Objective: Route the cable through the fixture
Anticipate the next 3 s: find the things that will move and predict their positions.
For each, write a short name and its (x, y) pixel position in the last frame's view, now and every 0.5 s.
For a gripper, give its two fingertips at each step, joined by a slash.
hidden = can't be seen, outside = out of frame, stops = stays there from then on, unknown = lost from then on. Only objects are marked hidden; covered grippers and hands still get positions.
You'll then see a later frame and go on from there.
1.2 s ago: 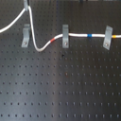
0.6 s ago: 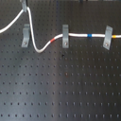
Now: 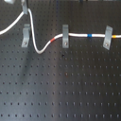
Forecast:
white cable with colored bands: (52, 40) (53, 40) (53, 39) (53, 38) (54, 37) (57, 34) (59, 33)
robot gripper: (26, 14)/(27, 11) (30, 14)/(31, 11) (29, 13)/(31, 11) (29, 12)/(30, 10) (24, 11)/(25, 9) (16, 14)/(18, 11) (12, 18)/(14, 15)

